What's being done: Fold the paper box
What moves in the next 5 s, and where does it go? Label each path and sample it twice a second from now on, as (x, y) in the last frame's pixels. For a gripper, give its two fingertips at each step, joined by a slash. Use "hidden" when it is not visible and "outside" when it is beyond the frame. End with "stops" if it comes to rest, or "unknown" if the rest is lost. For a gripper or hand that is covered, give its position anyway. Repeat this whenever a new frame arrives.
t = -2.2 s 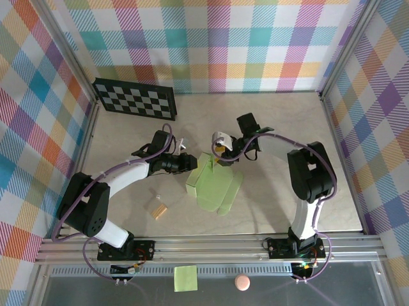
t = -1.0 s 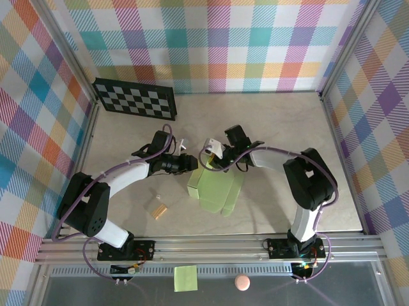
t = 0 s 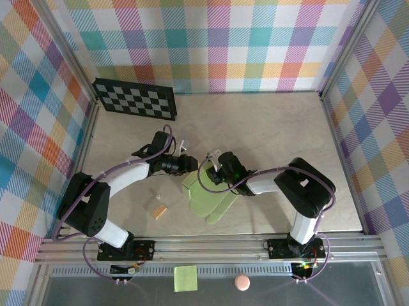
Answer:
light green paper box: (210, 191) (210, 191) (210, 192) (211, 193) (211, 193) (211, 194) (212, 194) (211, 195) (211, 186) (213, 180) (213, 178)
robot's left gripper: (195, 169)/(199, 168) (196, 168)/(200, 167) (189, 167)/(200, 166) (195, 158)/(212, 161) (202, 163)/(216, 168) (202, 168)/(214, 173) (203, 168)/(212, 172) (203, 167)/(211, 171) (196, 160)/(204, 161) (194, 158)/(201, 157) (195, 157)/(202, 156)
robot's right gripper: (208, 170)/(211, 168) (209, 167)/(210, 166) (210, 172)/(217, 167) (231, 166)/(240, 162) (234, 170)/(243, 165) (235, 172)/(243, 167) (235, 172)/(243, 168) (236, 174)/(243, 170) (238, 175)/(250, 171) (234, 180)/(244, 178) (238, 182)/(238, 182)

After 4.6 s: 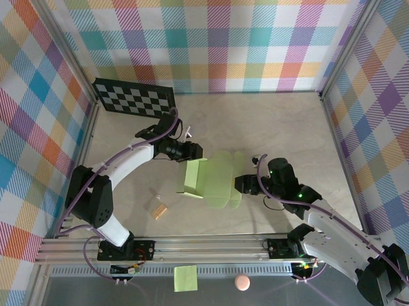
light green paper box: (213, 180) (213, 178) (216, 180) (216, 178) (212, 175) (206, 173) (207, 173) (209, 171) (210, 172) (213, 173) (213, 173)
robot's left gripper: (195, 158)/(202, 157) (194, 158)/(201, 157) (195, 161)/(203, 162) (173, 156)/(187, 156) (179, 170)/(187, 169) (183, 176)/(187, 175) (189, 175)/(189, 175) (186, 173)/(186, 173) (186, 173)/(188, 172) (194, 178)/(194, 178) (179, 170)/(189, 170)
robot's right gripper: (234, 181)/(243, 179) (237, 180)/(238, 180) (237, 180)/(237, 180) (234, 171)/(234, 171) (223, 159)/(224, 158) (212, 151)/(212, 151) (212, 151)/(212, 151) (215, 150)/(214, 147) (219, 146)/(221, 136) (228, 154)/(234, 146) (240, 158)/(249, 152)

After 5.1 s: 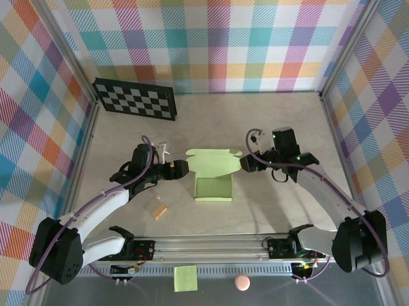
light green paper box: (213, 173) (213, 173) (213, 173) (214, 172) (214, 168) (212, 161) (211, 155) (210, 148) (209, 142) (207, 135) (201, 140)
robot's left gripper: (174, 167)/(188, 166) (174, 158)/(186, 163) (182, 158)/(192, 164) (189, 158)/(193, 161) (192, 159)/(193, 160) (193, 155)/(193, 155) (191, 146)/(191, 146) (195, 137)/(196, 137) (196, 135)/(200, 137) (195, 136)/(200, 139) (172, 123)/(182, 128)
robot's right gripper: (242, 162)/(253, 155) (238, 167)/(248, 162) (235, 165)/(243, 160) (236, 162)/(240, 159) (237, 161)/(238, 160) (237, 157)/(237, 157) (231, 144)/(231, 144) (230, 138)/(230, 138) (226, 134)/(227, 134) (221, 134)/(221, 134) (219, 139)/(219, 139)

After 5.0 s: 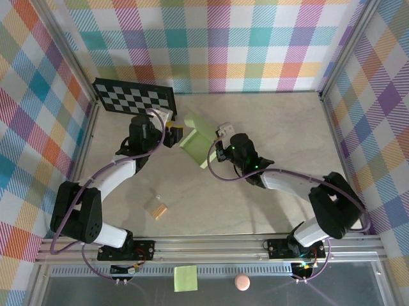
light green paper box: (201, 140) (207, 157) (209, 160) (209, 162) (210, 159) (212, 152) (213, 145) (213, 141) (212, 141) (211, 140) (209, 142)
robot's left gripper: (172, 123)/(182, 128) (174, 135)/(183, 140) (181, 142)/(185, 145) (185, 147)/(187, 148) (187, 149)/(187, 150) (190, 142)/(191, 142) (196, 131)/(197, 131) (196, 131)/(198, 132) (195, 130)/(196, 130) (196, 127)/(199, 128) (192, 132)/(195, 133)
robot's right gripper: (219, 139)/(219, 139) (227, 150)/(228, 150) (230, 154)/(230, 153) (230, 154)/(231, 153) (230, 151)/(230, 151) (230, 141)/(231, 141) (232, 135)/(233, 135) (230, 134)/(231, 134) (231, 133)/(231, 133) (229, 132)/(229, 132) (226, 135)/(226, 135)

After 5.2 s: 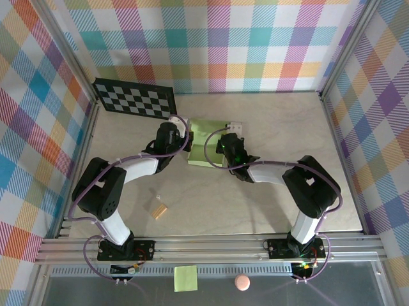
light green paper box: (208, 143) (208, 144) (208, 144) (206, 145) (202, 149) (200, 153) (199, 159) (202, 165) (205, 167) stops
robot's left gripper: (192, 133)/(192, 133) (191, 136)/(192, 136) (192, 139)/(193, 139) (189, 141)/(197, 144) (174, 138)/(188, 143) (186, 117)/(199, 122) (196, 140)/(205, 143) (199, 152)/(208, 155) (198, 159)/(207, 162) (200, 160)/(208, 162) (183, 158)/(194, 157)
robot's right gripper: (226, 135)/(227, 135) (226, 137)/(227, 137) (227, 139)/(227, 139) (224, 140)/(224, 140) (220, 143)/(221, 143) (217, 146)/(217, 146) (216, 148)/(217, 148) (219, 162)/(225, 160) (232, 174)/(240, 172) (233, 169)/(242, 167) (225, 158)/(235, 157)

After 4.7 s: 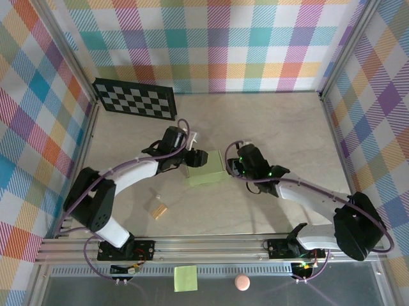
light green paper box: (207, 168) (207, 169) (209, 172) (210, 175) (210, 188) (210, 191) (210, 190) (210, 190) (210, 188) stops
robot's left gripper: (197, 154)/(207, 158) (181, 166)/(191, 165) (187, 171)/(195, 169) (193, 174)/(198, 173) (186, 191)/(196, 190) (191, 169)/(200, 174) (202, 170)/(207, 175) (202, 172)/(204, 175) (200, 170)/(203, 173) (200, 170)/(202, 172) (200, 169)/(201, 169)
robot's right gripper: (231, 163)/(240, 161) (221, 158)/(231, 157) (218, 166)/(225, 166) (224, 171)/(228, 171) (223, 188)/(230, 188) (228, 177)/(237, 177) (230, 174)/(240, 174) (230, 175)/(239, 174) (229, 175)/(238, 174) (227, 175)/(235, 173) (218, 194)/(220, 179)

